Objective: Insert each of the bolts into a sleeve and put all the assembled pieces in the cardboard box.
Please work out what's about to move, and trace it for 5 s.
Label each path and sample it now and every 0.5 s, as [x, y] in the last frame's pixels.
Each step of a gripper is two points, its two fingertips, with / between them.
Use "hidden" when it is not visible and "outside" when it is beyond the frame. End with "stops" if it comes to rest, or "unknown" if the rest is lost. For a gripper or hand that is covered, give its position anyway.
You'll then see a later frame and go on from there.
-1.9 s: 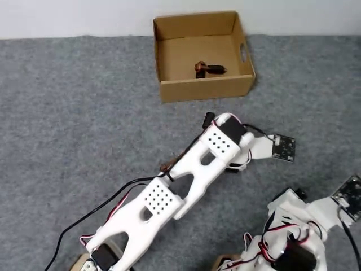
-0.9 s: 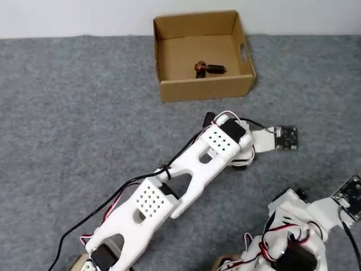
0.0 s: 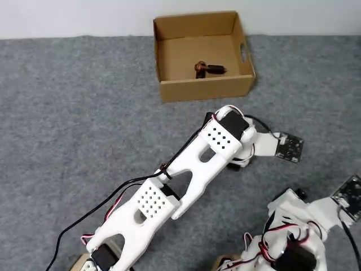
copper bolt: hidden hidden hidden hidden hidden hidden hidden hidden [161, 159] [167, 165] [173, 172]
black sleeve: [301, 194] [301, 194] [301, 194] [297, 190] [284, 185] [266, 180] [242, 180] [216, 181] [191, 182] [184, 182] [183, 183]
left gripper: [230, 168]/[229, 155] [231, 168]/[230, 158] [227, 169]/[228, 163] [225, 155]/[224, 149] [205, 156]/[202, 150] [171, 166]/[166, 161] [163, 163]/[156, 159] [161, 157]/[153, 154] [159, 151]/[149, 149] [168, 160]/[153, 155] [179, 173]/[160, 165]
right gripper: [293, 189]/[303, 197] [293, 189]/[303, 197] [293, 189]/[303, 197] [288, 186]/[299, 193] [276, 182]/[287, 189] [257, 180]/[270, 184] [233, 180]/[245, 180] [208, 181]/[219, 177] [182, 183]/[192, 174] [177, 183]/[187, 172] [177, 182]/[186, 171]

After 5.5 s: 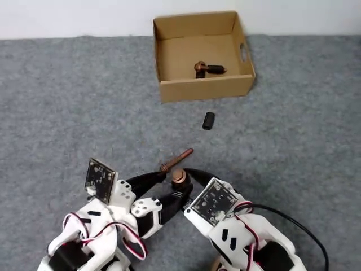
copper bolt: [180, 178] [205, 168] [231, 158] [221, 99] [201, 45] hidden hidden hidden hidden [190, 73] [190, 73]
black sleeve: [182, 184] [206, 175] [230, 166] [221, 105] [201, 53] hidden hidden hidden hidden [191, 79] [191, 79]
left gripper: [190, 186]/[166, 174] [148, 175]/[130, 166] [105, 164]/[95, 158] [106, 164]/[97, 159] [105, 167]/[97, 163] [105, 167]/[97, 163] [105, 167]/[97, 163] [105, 167]/[97, 163] [100, 167]/[90, 163] stops
right gripper: [177, 182]/[186, 170] [199, 172]/[211, 166] [222, 162]/[236, 163] [211, 103]/[227, 103] [192, 53]/[207, 52] [191, 65]/[204, 63] [189, 73]/[203, 69] [186, 75]/[205, 70] [187, 84]/[206, 78] [196, 109]/[216, 106] [201, 125]/[221, 123]

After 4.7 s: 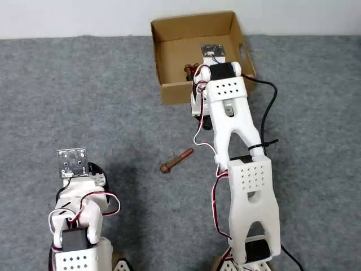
black sleeve: [209, 121] [210, 122] [213, 124] [219, 124] [244, 141] hidden [274, 180] [276, 177] stops
left gripper: [99, 167]/[89, 163] [99, 167]/[89, 163] [99, 167]/[89, 163] [99, 167]/[89, 163] [99, 167]/[89, 163] [100, 167]/[91, 163] [108, 167]/[100, 163] [125, 165]/[117, 161] [143, 164]/[135, 158] [162, 163]/[154, 154] [177, 163]/[170, 152]
right gripper: [201, 120]/[221, 119] [203, 126]/[221, 124] [208, 125]/[218, 124] [214, 124]/[224, 124] [243, 144]/[254, 147] [265, 170]/[275, 175] [266, 177]/[278, 183] [268, 174]/[281, 180] stops

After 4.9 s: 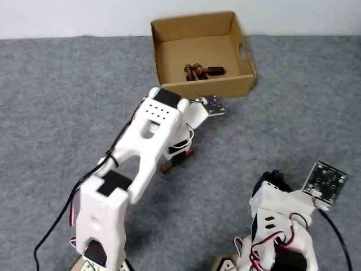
copper bolt: [176, 160] [176, 158] [169, 147] [142, 134] [128, 150] [130, 161] [126, 162] [125, 162] [125, 162] [126, 161] [125, 159]
left gripper: [178, 163]/[169, 151] [175, 161]/[170, 156] [169, 152]/[163, 148] [146, 136]/[139, 136] [132, 147]/[129, 154] [134, 146]/[126, 154] [130, 147]/[117, 145] [119, 162]/[115, 146] [121, 172]/[121, 151] [129, 167]/[130, 155] [133, 164]/[134, 157]

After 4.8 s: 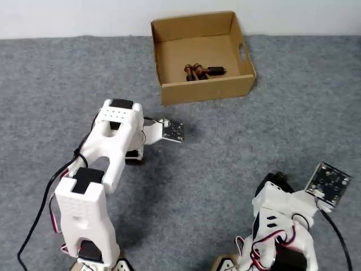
copper bolt: [126, 159] [124, 158] hidden [109, 141] [135, 150] [159, 158] [162, 160] [167, 162] [178, 173] [183, 174] [187, 173]
black sleeve: [280, 178] [280, 178] [275, 177] [252, 174] [215, 174] [186, 177] [184, 178] [184, 175] [185, 175] [186, 177] [189, 174]
left gripper: [134, 164]/[135, 157] [131, 164]/[132, 157] [115, 158]/[111, 153] [114, 144]/[103, 141] [137, 146]/[127, 145] [157, 149]/[147, 149] [159, 150]/[150, 149] [165, 154]/[155, 153] [179, 169]/[164, 167] [194, 182]/[168, 169] [155, 170]/[140, 164]
right gripper: [271, 175]/[284, 181] [271, 175]/[284, 181] [266, 174]/[280, 179] [244, 173]/[257, 174] [207, 175]/[218, 169] [177, 178]/[187, 168] [174, 179]/[184, 169] [175, 176]/[184, 166] [175, 176]/[185, 165] [175, 176]/[185, 165] [179, 173]/[188, 163]

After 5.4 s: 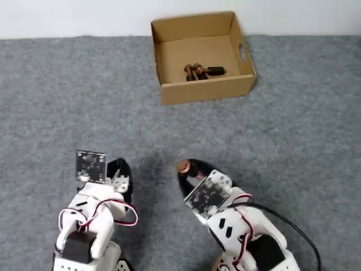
copper bolt: [191, 171] [231, 161] [233, 132] [220, 75] [209, 55] hidden hidden hidden hidden hidden [201, 75]
black sleeve: [192, 172] [231, 168] [233, 137] hidden hidden hidden hidden hidden hidden hidden hidden
left gripper: [124, 161]/[118, 160] [116, 172]/[110, 169] [118, 186]/[112, 183] stops
right gripper: [181, 172]/[191, 161] [222, 165]/[237, 164] [222, 137]/[239, 136] [212, 81]/[227, 79] [202, 59]/[215, 57] [199, 62]/[214, 59] [198, 68]/[214, 65] [200, 80]/[216, 77] [207, 99]/[222, 97] [214, 119]/[227, 117] [218, 131]/[230, 129]

